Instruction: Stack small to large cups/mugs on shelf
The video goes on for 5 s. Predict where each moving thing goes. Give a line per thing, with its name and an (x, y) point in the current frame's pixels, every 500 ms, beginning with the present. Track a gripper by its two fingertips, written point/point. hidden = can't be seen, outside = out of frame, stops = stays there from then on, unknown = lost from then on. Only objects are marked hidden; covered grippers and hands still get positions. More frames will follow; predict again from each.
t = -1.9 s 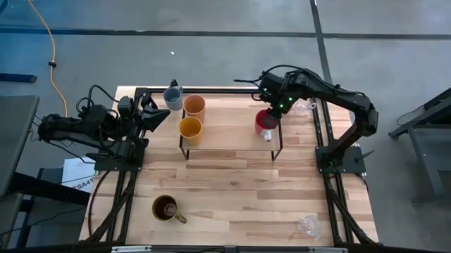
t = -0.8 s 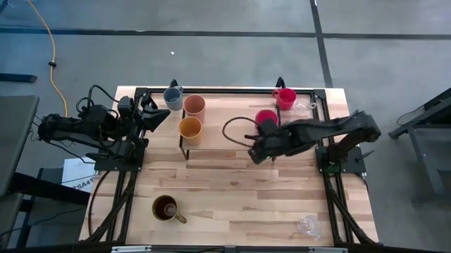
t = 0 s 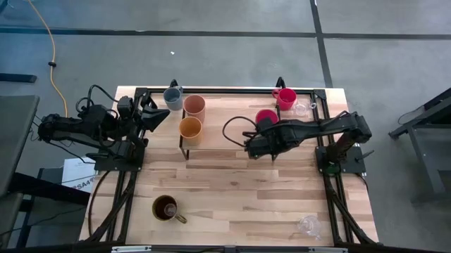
red mug with white handle: (266, 123) (266, 120) (265, 116) (265, 115) (265, 115) (265, 115) (264, 114) (260, 111) (240, 105) (220, 111) (221, 112)
robot's right gripper: (267, 139)/(267, 139) (268, 132)/(268, 132) (269, 134)/(269, 134) (281, 131)/(287, 128) (273, 127)/(280, 120) (272, 124)/(278, 118) (273, 121)/(275, 119) (269, 119)/(269, 118) (249, 110)/(249, 109) (231, 114)/(231, 113) (232, 115)/(232, 113)

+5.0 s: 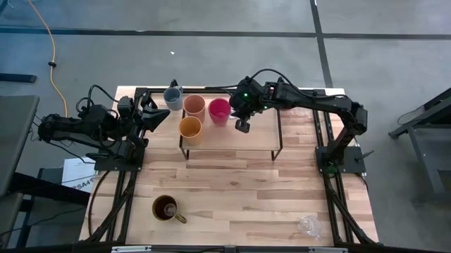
robot's right gripper: (232, 115)/(232, 113) (230, 116)/(232, 111) (230, 118)/(232, 109) (234, 116)/(236, 106) (238, 115)/(240, 104) (242, 123)/(242, 122) (240, 116)/(240, 116) (238, 116)/(238, 116) (244, 124)/(244, 124) (273, 113)/(273, 113) (285, 110)/(285, 110)

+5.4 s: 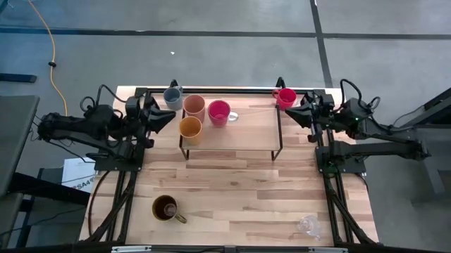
olive green mug: (166, 209) (166, 209) (166, 209) (165, 210) (164, 211) (178, 200) (227, 156) (223, 143) (222, 139) (222, 135) (222, 133)
robot's left gripper: (175, 113)/(175, 115) (169, 173)/(167, 183) (159, 193)/(159, 204) (160, 193)/(160, 202) (161, 196)/(161, 197) (173, 187)/(173, 188) (215, 144)/(215, 144) (212, 135)/(212, 135) (210, 127)/(211, 127) stops

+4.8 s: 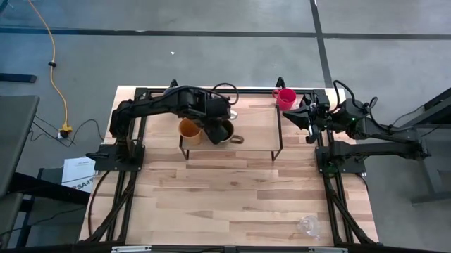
robot's left gripper: (209, 123)/(212, 127) (209, 123)/(212, 127) (209, 119)/(215, 126) (212, 106)/(220, 117) (197, 85)/(199, 89) (182, 98)/(182, 99) (160, 104)/(160, 104) stops
robot's right gripper: (283, 113)/(283, 113) (283, 113)/(283, 113) (283, 113)/(283, 113) (282, 112)/(282, 112) (275, 109)/(275, 109) (276, 108)/(276, 108) (276, 108)/(276, 108) (276, 107)/(276, 107) (275, 108)/(275, 108) (280, 93)/(283, 92) (284, 93)/(294, 94)

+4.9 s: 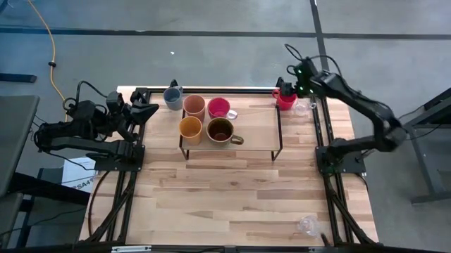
solid red mug: (285, 98) (285, 98) (285, 98) (283, 97) (279, 76) (267, 112) (265, 115) (262, 119) stops
robot's right gripper: (284, 92)/(294, 93) (287, 89)/(298, 89) (287, 96)/(295, 95) (291, 95)/(292, 95) (288, 76)/(288, 76) (278, 109)/(278, 109) (273, 118)/(273, 118) (270, 115)/(273, 115) (267, 117)/(273, 116) (265, 110)/(270, 109) (250, 95)/(251, 95)

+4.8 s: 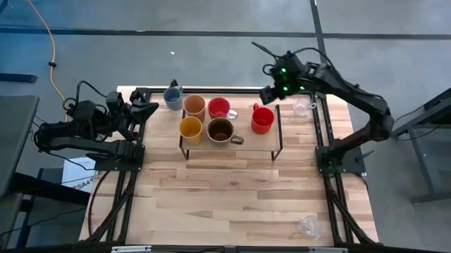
solid red mug: (262, 119) (262, 119) (262, 123) (263, 123) (263, 123) (263, 123) (262, 122) (257, 117) (251, 112) (248, 112) (247, 112)
robot's right gripper: (260, 97)/(265, 95) (247, 105)/(247, 105) (254, 108)/(254, 108) (268, 101)/(268, 101) (278, 125)/(282, 120) (274, 132)/(280, 125) (271, 133)/(276, 125) (269, 119)/(270, 117) (260, 115)/(260, 113) (256, 114)/(257, 113) (256, 116)/(257, 112)

